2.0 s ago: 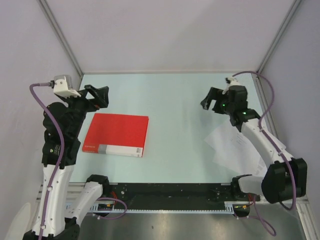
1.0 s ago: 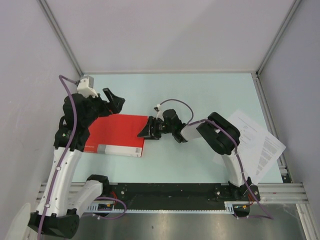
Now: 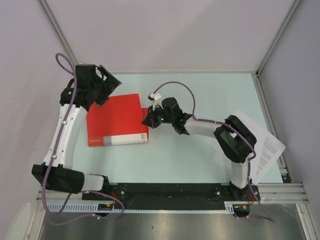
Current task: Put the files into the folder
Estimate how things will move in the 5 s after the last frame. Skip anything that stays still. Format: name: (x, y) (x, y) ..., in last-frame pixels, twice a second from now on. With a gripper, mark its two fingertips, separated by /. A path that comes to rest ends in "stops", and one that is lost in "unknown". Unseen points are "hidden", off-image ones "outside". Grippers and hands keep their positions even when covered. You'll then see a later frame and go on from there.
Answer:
red folder: (117, 121) (124, 123) (131, 121) (145, 114) (151, 118) (149, 122) (148, 123) (147, 124) (148, 124) (147, 126) (147, 127)
robot's left gripper: (109, 97)/(120, 83) (122, 109)/(128, 93) (137, 108)/(143, 99) (146, 110)/(146, 110) (138, 121)/(138, 121) (110, 125)/(116, 122) (104, 106)/(114, 100) (134, 115)/(139, 113) (135, 122)/(139, 120) (141, 115)/(148, 113) (145, 119)/(148, 118)
robot's right gripper: (142, 123)/(142, 123) (149, 125)/(149, 125) (157, 121)/(157, 121) (167, 121)/(180, 115) (159, 124)/(169, 124) (160, 128)/(168, 130) (154, 130)/(164, 130) (151, 128)/(153, 129) (152, 127)/(152, 127) (149, 130)/(149, 130) (149, 132)/(149, 132)

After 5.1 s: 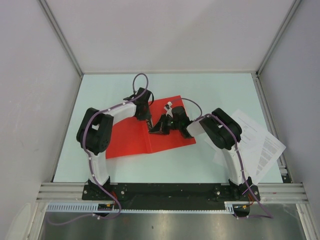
robot's left gripper: (145, 119)/(148, 118) (143, 120)/(148, 119) (147, 121)/(148, 120) (148, 121)/(148, 121) (147, 121)/(147, 121) (146, 121)/(147, 121) (147, 117)/(147, 117) (149, 130)/(149, 130) (149, 130)/(149, 130) (150, 129)/(150, 129) (136, 125)/(144, 124)
robot's right gripper: (150, 132)/(150, 132) (151, 132)/(151, 132) (151, 133)/(151, 133) (153, 133)/(153, 133) (154, 133)/(154, 133) (155, 133)/(155, 133) (154, 132)/(154, 132) (156, 131)/(156, 131) (157, 130)/(157, 130) (156, 124)/(156, 124) (148, 121)/(150, 123)

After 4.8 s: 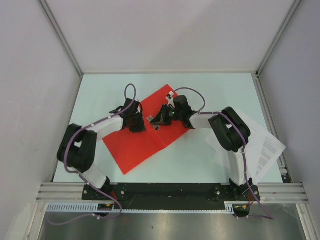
robot's left gripper: (142, 131)/(146, 130) (135, 122)/(144, 121) (135, 122)/(145, 120) (148, 129)/(157, 126) (153, 138)/(163, 135) (150, 135)/(162, 133) (149, 130)/(161, 129) (176, 121)/(187, 123) (226, 134)/(237, 138) (220, 136)/(230, 135) (221, 137)/(231, 135)
robot's right gripper: (151, 122)/(152, 123) (143, 121)/(147, 124) (130, 112)/(136, 114) (150, 95)/(158, 97) (183, 102)/(194, 102) (184, 115)/(184, 115) (176, 121)/(180, 123) (228, 115)/(240, 126) (254, 139)/(260, 155) (247, 138)/(254, 153) (238, 133)/(245, 146)

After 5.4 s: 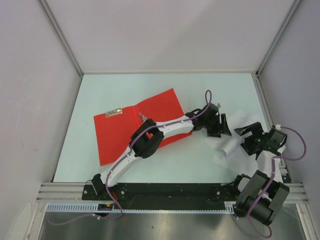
printed white paper sheet: (233, 135) (232, 133) (233, 133) (223, 129) (194, 114) (165, 99) (165, 112) (166, 118) (164, 118) stops
robot's left gripper: (221, 137)/(231, 135) (221, 136)/(230, 134) (220, 136)/(229, 133) (219, 136)/(228, 133) (213, 115)/(225, 115) (134, 108)/(147, 105) (127, 125)/(139, 121) (125, 135)/(137, 130) stops
robot's right gripper: (235, 129)/(241, 143) (233, 124)/(236, 136) (231, 128)/(233, 139) (235, 139)/(236, 146) (238, 123)/(238, 123) (157, 104)/(157, 104) (180, 116)/(180, 116) (176, 116)/(176, 116) (173, 117)/(173, 117) (173, 117)/(173, 117) (172, 119)/(172, 119)

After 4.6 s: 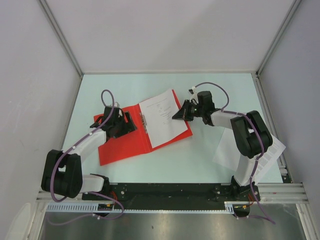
robot's left gripper: (125, 133)/(136, 128) (125, 133)/(136, 128) (125, 133)/(136, 128) (126, 131)/(137, 126) (153, 124)/(166, 124) (218, 137)/(229, 140) (217, 142)/(229, 143) (212, 138)/(225, 139) (219, 137)/(232, 141) (221, 142)/(234, 145) (217, 140)/(230, 141)
robot's right gripper: (173, 118)/(173, 118) (172, 119)/(172, 119) (172, 119)/(172, 119) (171, 118)/(178, 120) (213, 96)/(226, 104) (256, 137)/(263, 152) (255, 141)/(263, 156) (251, 138)/(260, 152) (246, 134)/(254, 148) (252, 140)/(261, 155) (244, 135)/(254, 148)

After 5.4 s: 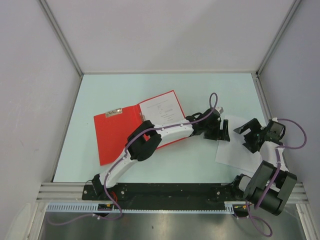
blank white paper sheet: (240, 143) (243, 143) (243, 143) (243, 142) (244, 142) (244, 142) (243, 141) (236, 138) (229, 136) (225, 134) (222, 134)
robot's left gripper: (217, 139)/(229, 140) (216, 139)/(228, 140) (216, 135)/(229, 138) (216, 132)/(228, 136) (213, 138)/(226, 142) (217, 138)/(228, 142) (216, 138)/(228, 142) (219, 129)/(229, 132) (210, 134)/(219, 136) stops
robot's right gripper: (235, 130)/(244, 143) (244, 133)/(253, 147) (238, 133)/(249, 146) (232, 125)/(243, 137) (269, 131)/(280, 145) (264, 132)/(274, 146) (259, 132)/(269, 145) (244, 128)/(255, 141) (233, 128)/(244, 139) (225, 125)/(236, 135) (223, 133)/(231, 144)

